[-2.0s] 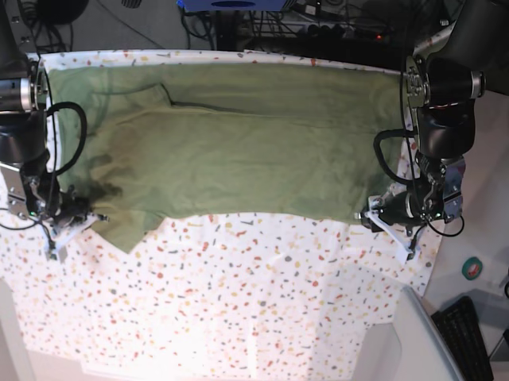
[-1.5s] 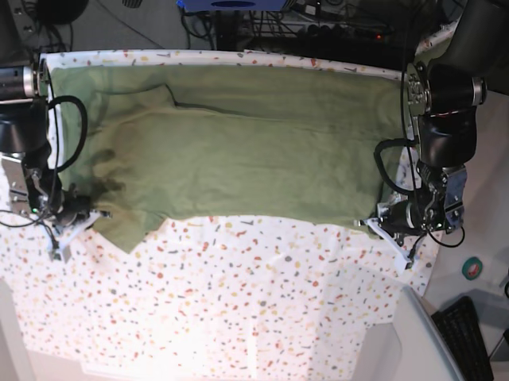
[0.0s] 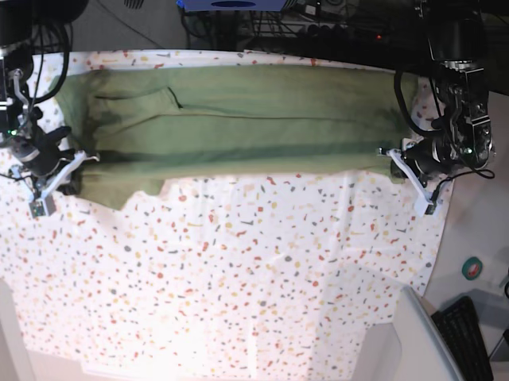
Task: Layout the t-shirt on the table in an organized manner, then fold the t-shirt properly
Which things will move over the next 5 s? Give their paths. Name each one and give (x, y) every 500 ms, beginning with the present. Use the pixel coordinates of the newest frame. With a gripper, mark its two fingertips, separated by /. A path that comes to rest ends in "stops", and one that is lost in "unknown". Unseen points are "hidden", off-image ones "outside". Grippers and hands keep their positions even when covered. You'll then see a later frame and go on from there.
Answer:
green t-shirt: (232, 124) (231, 117) (231, 112) (230, 110) (230, 110) (232, 110) (239, 108) stops
robot's left gripper: (394, 174)/(393, 174) (392, 151)/(391, 150) (386, 135)/(384, 134) (381, 134)/(380, 134) (433, 156)/(402, 147) (389, 144)/(388, 144) (406, 123)/(406, 123) (414, 126)/(414, 126) (435, 109)/(435, 109) stops
robot's right gripper: (74, 199)/(72, 199) (72, 168)/(70, 168) (78, 153)/(76, 153) (74, 144)/(67, 143) (53, 146)/(35, 144) (82, 157)/(81, 156) (75, 137)/(75, 137) (85, 168)/(84, 168) (118, 188)/(90, 186) (137, 177)/(109, 177) (123, 179)/(123, 179)

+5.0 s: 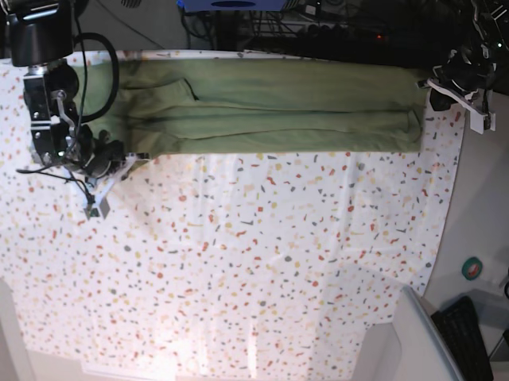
robot's left gripper: (436, 107)/(436, 107) (436, 108)/(436, 108) (436, 108)/(436, 108) (438, 101)/(438, 101) (438, 104)/(438, 104) (438, 104)/(438, 104) (438, 104)/(438, 104) (439, 105)/(438, 105) (439, 104)/(438, 104) (438, 105)/(438, 105) (414, 119)/(414, 119)
robot's right gripper: (123, 179)/(123, 179) (131, 184)/(101, 182) (117, 179)/(113, 178) (119, 180)/(118, 180) (138, 180)/(113, 179) (122, 181)/(120, 181) (128, 180)/(127, 180) (135, 132)/(135, 132) (135, 98)/(135, 98) (126, 105)/(114, 106) (117, 113)/(116, 113)

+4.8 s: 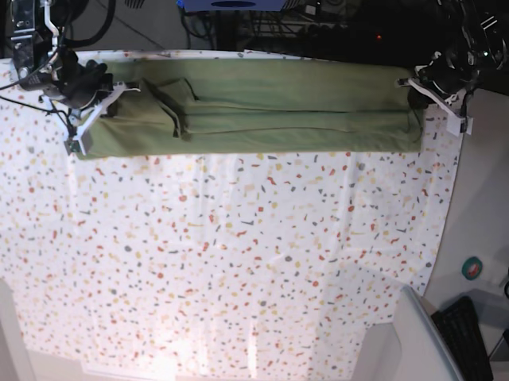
green t-shirt: (243, 106) (227, 127) (212, 147) (210, 140) (211, 137) (211, 137) (211, 137) (211, 137) (225, 134) (215, 132) (188, 132)
robot's left gripper: (415, 106)/(415, 106) (393, 112)/(393, 112) (342, 158)/(342, 158) (356, 145)/(356, 145) (390, 117)/(389, 117) (409, 146)/(408, 146) (407, 153)/(378, 167) (382, 160)/(352, 171) (379, 160)/(376, 161) (355, 157)/(352, 157) (256, 151)/(252, 151)
robot's right gripper: (112, 118)/(111, 118) (111, 118)/(110, 117) (82, 144)/(81, 144) (74, 139)/(74, 139) (76, 140)/(75, 140) (76, 135)/(76, 135) (77, 134)/(76, 134) (77, 135)/(77, 135) (77, 136)/(77, 136) (89, 154)/(89, 154) (87, 153)/(87, 153)

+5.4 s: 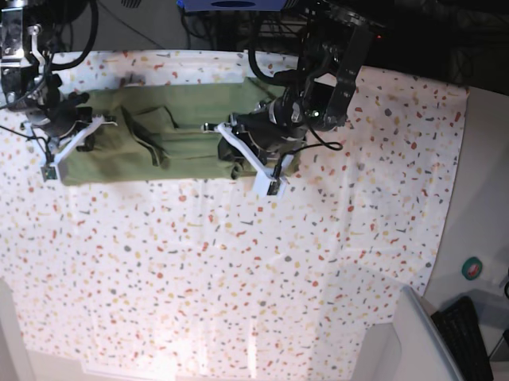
green t-shirt: (183, 132) (178, 133) (175, 133) (175, 133) (175, 133) (175, 133) (174, 132) (170, 131) (169, 131) (187, 139) (212, 149)
robot's left gripper: (226, 156)/(222, 155) (205, 170)/(201, 170) (193, 162)/(190, 162) (193, 162)/(189, 162) (194, 165)/(190, 165) (194, 161)/(190, 161) (187, 158)/(183, 158) (182, 167)/(135, 154) (241, 150)/(241, 150) (254, 141)/(254, 141) (292, 161)/(292, 161)
robot's right gripper: (88, 153)/(87, 153) (88, 153)/(88, 153) (88, 153)/(88, 153) (88, 153)/(88, 153) (88, 153)/(88, 153) (88, 153)/(88, 153) (88, 153)/(88, 153) (88, 154)/(88, 154) (61, 167)/(53, 164) (63, 175)/(55, 168) (84, 160)/(72, 146)

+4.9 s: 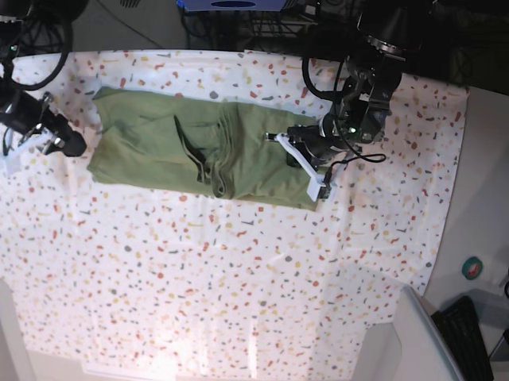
green t-shirt: (212, 149) (212, 149) (212, 150) (212, 151) (212, 152) (210, 155) (209, 155) (187, 154) (161, 164) (171, 165) (184, 165)
robot's left gripper: (294, 161)/(294, 161) (367, 166)/(367, 166) (368, 161)/(368, 161) (340, 163)/(340, 163) (323, 159)/(322, 159) (323, 160)/(322, 160) (333, 147)/(333, 147) (419, 146)/(419, 146) (364, 148)/(364, 148) (281, 175)/(281, 175) (272, 174)/(272, 174)
robot's right gripper: (76, 157)/(68, 149) (89, 152)/(76, 133) (109, 141)/(90, 128) (132, 144)/(113, 132) (130, 148)/(116, 139) (127, 161)/(115, 151) (121, 158)/(120, 157) (94, 157)/(93, 155) (77, 182)/(74, 181) (97, 191)/(94, 190) (162, 183)/(159, 182)

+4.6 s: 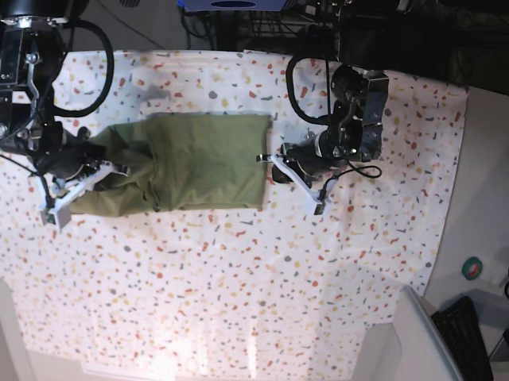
green t-shirt: (173, 165) (186, 165) (199, 165) (208, 165) stops
robot's left gripper: (277, 177)/(277, 177) (272, 174)/(272, 174) (260, 171)/(260, 171) (264, 169)/(264, 169) (286, 163)/(286, 163) (301, 147)/(301, 147) (416, 137)/(416, 137) (452, 124)/(452, 124) stops
robot's right gripper: (103, 190)/(100, 189) (173, 183)/(170, 182) (209, 189)/(205, 188) (231, 181)/(227, 181) (219, 183)/(215, 183) (238, 177)/(225, 176) (250, 174)/(223, 173) (281, 155)/(254, 159) (187, 191)/(187, 191) (235, 194)/(235, 194) (246, 174)/(246, 174)

